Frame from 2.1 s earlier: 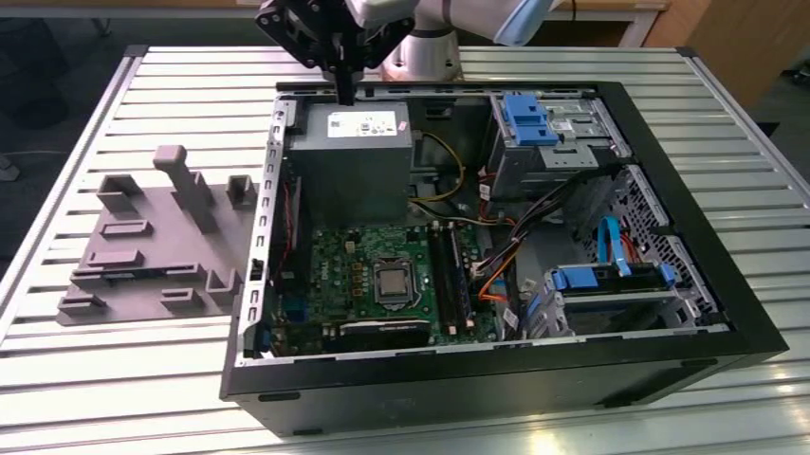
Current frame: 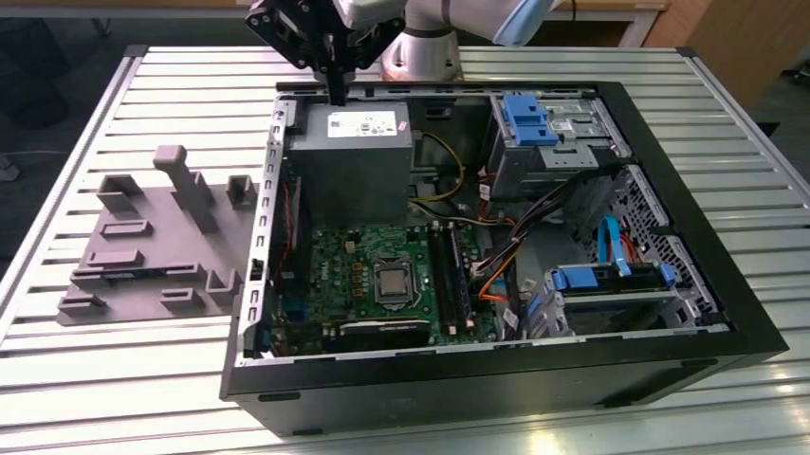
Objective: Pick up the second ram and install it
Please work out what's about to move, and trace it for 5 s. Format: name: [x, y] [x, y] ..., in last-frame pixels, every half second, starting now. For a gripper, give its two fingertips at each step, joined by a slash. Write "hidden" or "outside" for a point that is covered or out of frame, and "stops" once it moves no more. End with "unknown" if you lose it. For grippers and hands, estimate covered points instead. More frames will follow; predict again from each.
gripper: [342, 111]/[342, 111] [340, 111]/[340, 111] [338, 111]/[338, 111] [336, 111]/[336, 111] [334, 111]/[333, 111] [332, 111]/[331, 111] [330, 112]/[329, 112] [328, 112]/[327, 112] stops

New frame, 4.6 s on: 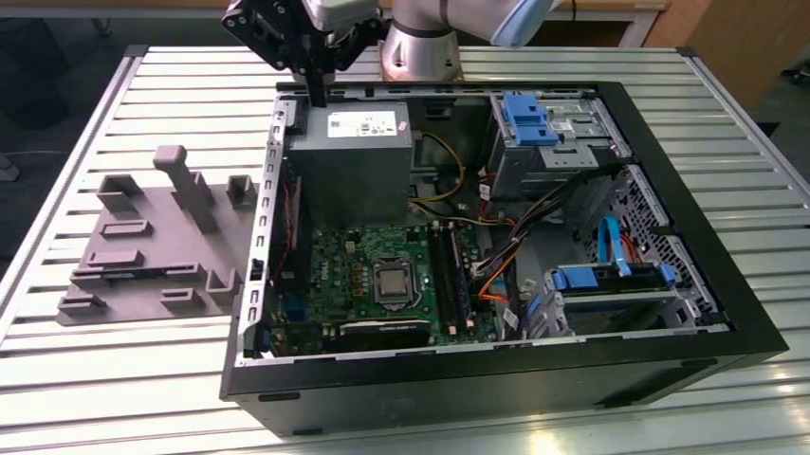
gripper: [324, 112]/[323, 112] [322, 112]/[321, 112] [320, 112]/[319, 112] [318, 112]/[317, 112] [316, 113]/[315, 113] [313, 113]/[313, 113] [312, 113]/[311, 113] [310, 113]/[309, 113] stops

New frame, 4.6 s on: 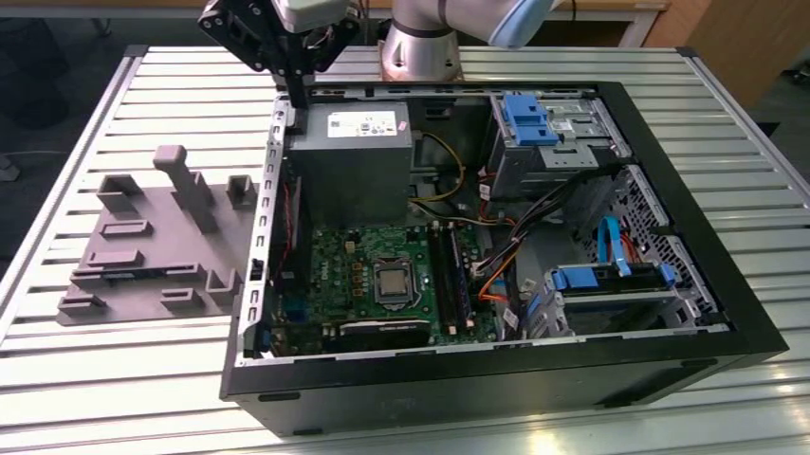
gripper: [305, 113]/[305, 113] [303, 113]/[303, 113] [301, 114]/[301, 114] [299, 114]/[299, 114] [297, 114]/[296, 114] [295, 114]/[295, 114] [293, 114]/[293, 114] [290, 114]/[290, 114] [288, 115]/[288, 115] stops

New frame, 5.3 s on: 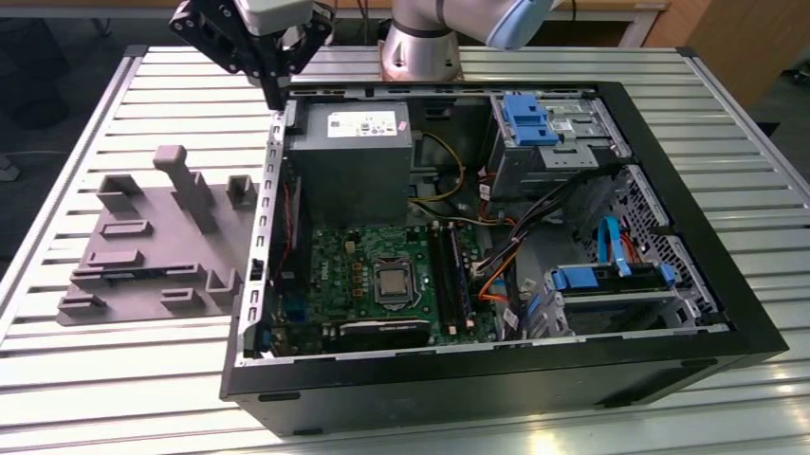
gripper: [283, 115]/[282, 115] [281, 115]/[280, 115] [278, 115]/[278, 115] [276, 115]/[276, 115] [275, 116]/[274, 116] [273, 116]/[273, 116] [271, 116]/[271, 116] [269, 116]/[269, 116] [267, 116]/[266, 116] stops

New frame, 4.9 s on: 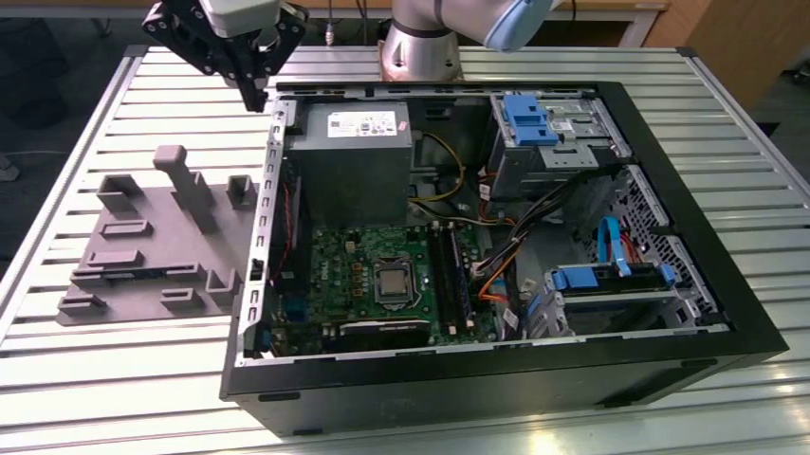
gripper: [263, 116]/[262, 116] [259, 117]/[259, 117] [255, 117]/[255, 117] [249, 117]/[248, 117] [244, 117]/[244, 117] [240, 118]/[239, 118] [239, 118]/[239, 118] [239, 118]/[239, 118] [237, 119]/[237, 119] [229, 122]/[229, 122] [222, 123]/[222, 123]

